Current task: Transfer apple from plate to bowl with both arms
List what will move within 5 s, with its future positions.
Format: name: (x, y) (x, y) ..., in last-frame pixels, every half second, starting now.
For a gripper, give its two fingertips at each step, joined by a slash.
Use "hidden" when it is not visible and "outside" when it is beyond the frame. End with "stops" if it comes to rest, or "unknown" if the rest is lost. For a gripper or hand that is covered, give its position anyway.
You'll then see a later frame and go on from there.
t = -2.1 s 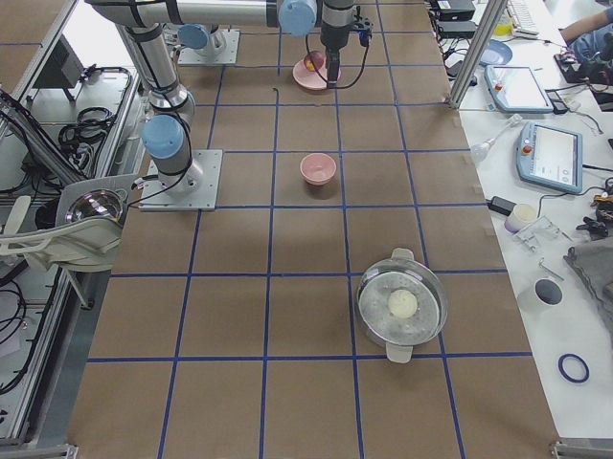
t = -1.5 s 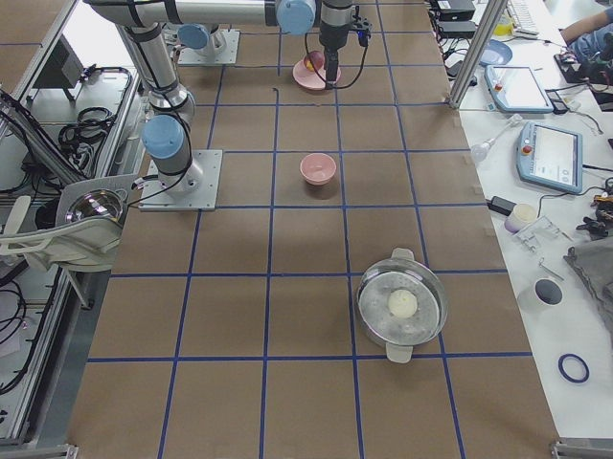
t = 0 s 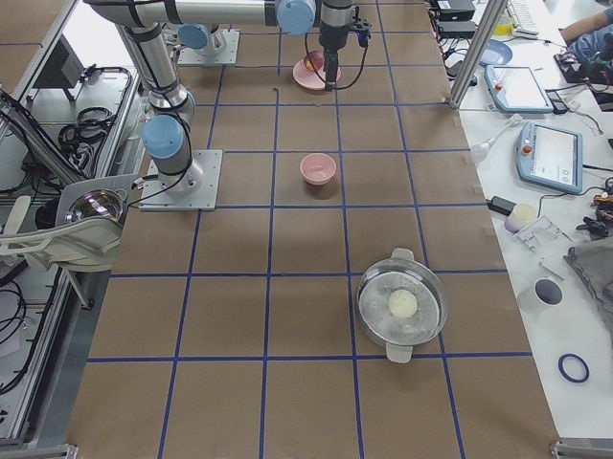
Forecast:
robot's left gripper: outside outside outside outside outside outside (334, 15)/(327, 27) (331, 40)/(322, 50) (330, 47)/(319, 57) stops
robot's right gripper: (327, 73)/(328, 90) (329, 73)/(330, 90) (331, 74)/(332, 91) (332, 82)/(334, 100) (331, 106)/(335, 127) (328, 133)/(333, 154) (316, 156)/(322, 177) (314, 164)/(319, 185) (313, 168)/(318, 188) (315, 177)/(316, 183) (318, 177)/(318, 178)

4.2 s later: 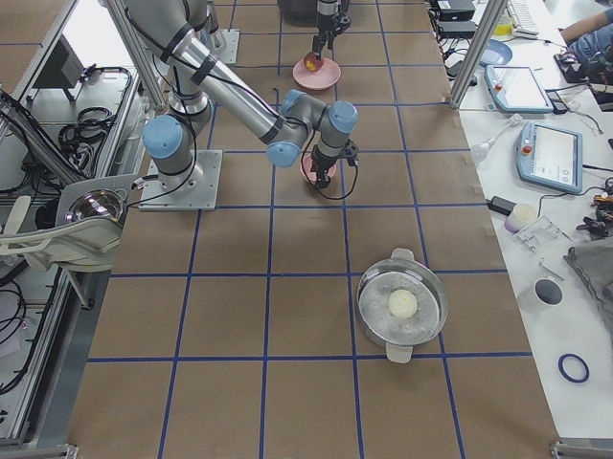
small pink bowl: (318, 169) (317, 165) (316, 161) (316, 141) (315, 123) stops
robot's left gripper: (330, 48)/(320, 58) (330, 48)/(319, 58) (327, 50)/(317, 60) (324, 52)/(314, 61) (324, 52)/(314, 61) (323, 53)/(315, 61) (325, 46)/(318, 54) (330, 37)/(325, 47) (333, 36)/(332, 45) (334, 45)/(336, 54) (335, 64)/(338, 72)
robot's right gripper: (313, 171)/(317, 188) (316, 179)/(316, 181) (319, 174)/(319, 175) (320, 158)/(320, 159) (316, 135)/(316, 136) (313, 129)/(313, 130) (313, 127)/(313, 132) (317, 120)/(318, 133) (328, 100)/(329, 120) (333, 91)/(333, 111) (327, 92)/(327, 112)

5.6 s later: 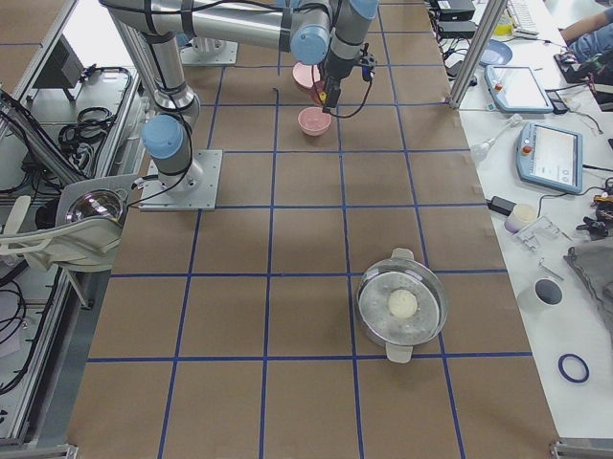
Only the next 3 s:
red-yellow apple: (319, 93) (317, 104) (316, 115) stops
robot's left gripper: (325, 83)/(330, 91) (318, 94)/(323, 103) (318, 98)/(322, 108) (318, 92)/(323, 104) (328, 58)/(329, 71) outside/(331, 11) outside
robot's right gripper: (326, 92)/(325, 112) (326, 91)/(325, 111) (326, 91)/(326, 111) (325, 88)/(325, 108) (326, 86)/(325, 105) (324, 74)/(322, 93) (324, 68)/(321, 88)

